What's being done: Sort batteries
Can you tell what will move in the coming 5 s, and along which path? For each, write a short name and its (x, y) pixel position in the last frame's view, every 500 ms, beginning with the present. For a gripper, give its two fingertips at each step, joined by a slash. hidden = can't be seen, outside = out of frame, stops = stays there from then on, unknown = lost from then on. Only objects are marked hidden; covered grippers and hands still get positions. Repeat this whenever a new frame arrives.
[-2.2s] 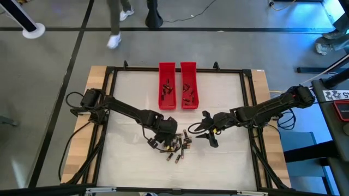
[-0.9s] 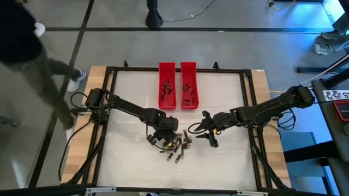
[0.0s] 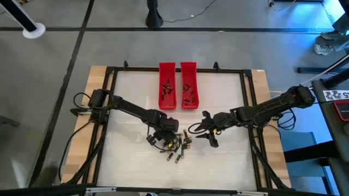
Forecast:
robot's left gripper: (166, 135)/(164, 137) (163, 134)/(162, 134) (181, 105)/(180, 106) (189, 84)/(189, 84) (189, 83)/(190, 86) (178, 89)/(178, 94) (154, 121)/(156, 125) (158, 138)/(160, 142) (158, 141)/(160, 145) (158, 141)/(160, 145) (156, 140)/(157, 140)

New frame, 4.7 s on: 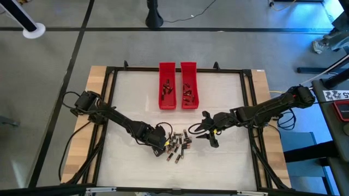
black and copper battery: hidden hidden hidden hidden hidden (183, 91) (188, 90) (187, 98) stops
robot's left gripper: (158, 141)/(160, 145) (157, 139)/(157, 139) (159, 140)/(159, 141) (160, 140)/(160, 141) (167, 118)/(167, 118) (183, 82)/(183, 83) (188, 84)/(189, 84) (188, 85)/(190, 87) (168, 113)/(169, 115) (168, 131)/(166, 134) (171, 134)/(170, 137)

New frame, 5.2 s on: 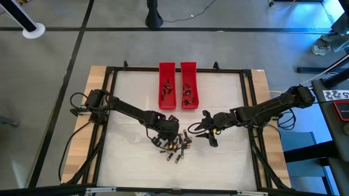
robot's left gripper: (172, 134)/(170, 136) (170, 135)/(168, 137) (167, 136)/(166, 136) (172, 120)/(172, 120) (190, 90)/(190, 90) (191, 80)/(191, 81) (187, 82)/(189, 86) (173, 111)/(173, 115) (168, 135)/(168, 139) (164, 141)/(166, 145) (164, 143)/(166, 147)

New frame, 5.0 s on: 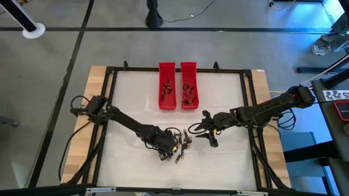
robot's left gripper: (164, 143)/(166, 147) (162, 144)/(163, 145) (164, 141)/(164, 141) (168, 125)/(168, 126) (181, 99)/(181, 100) (187, 85)/(187, 85) (188, 85)/(189, 86) (186, 85)/(187, 88) (164, 110)/(165, 113) (162, 123)/(163, 126) (161, 128)/(161, 132)
robot's right gripper: (196, 137)/(194, 131) (196, 137)/(194, 131) (196, 137)/(194, 131) (196, 137)/(194, 131) (196, 137)/(194, 131) (195, 136)/(194, 130) (196, 136)/(194, 130) (196, 136)/(194, 130) (195, 138)/(194, 132) (185, 131)/(187, 126) (181, 131)/(184, 127)

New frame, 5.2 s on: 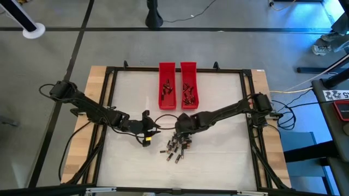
robot's left gripper: (161, 128)/(161, 132) (160, 128)/(161, 132) (160, 128)/(160, 132) (159, 127)/(159, 131) (159, 127)/(159, 131) (159, 127)/(160, 131) (159, 126)/(159, 130) (159, 126)/(159, 130) (159, 127)/(159, 131) (159, 131)/(159, 135) (162, 141)/(161, 145)
robot's right gripper: (182, 132)/(185, 129) (183, 132)/(187, 129) (187, 130)/(188, 130) (178, 124)/(178, 123) (172, 103)/(173, 101) (165, 88)/(166, 87) (164, 87)/(165, 85) (165, 89)/(166, 86) (179, 112)/(179, 108) (189, 139)/(188, 135) (189, 143)/(189, 140)

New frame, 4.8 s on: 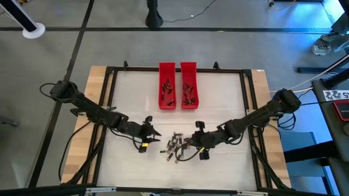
black and copper battery: (164, 151) (164, 151) (164, 151) (164, 151) hidden (171, 121) (183, 91) (189, 95) (190, 98) stops
robot's left gripper: (161, 137)/(160, 141) (164, 143)/(162, 147) (164, 150)/(163, 154) (162, 151)/(162, 152) (162, 148)/(161, 149) (171, 121)/(171, 121) (183, 92)/(183, 93) (190, 90)/(190, 91) (189, 90)/(191, 93) (176, 93)/(177, 97) (164, 115)/(164, 120)
robot's right gripper: (189, 144)/(189, 140) (189, 142)/(188, 138) (189, 142)/(189, 138) (189, 142)/(189, 138) (189, 142)/(189, 138) (189, 142)/(189, 138) (191, 135)/(191, 131) (192, 134)/(192, 131) (193, 134)/(193, 130) (193, 136)/(193, 132) (191, 137)/(191, 133)

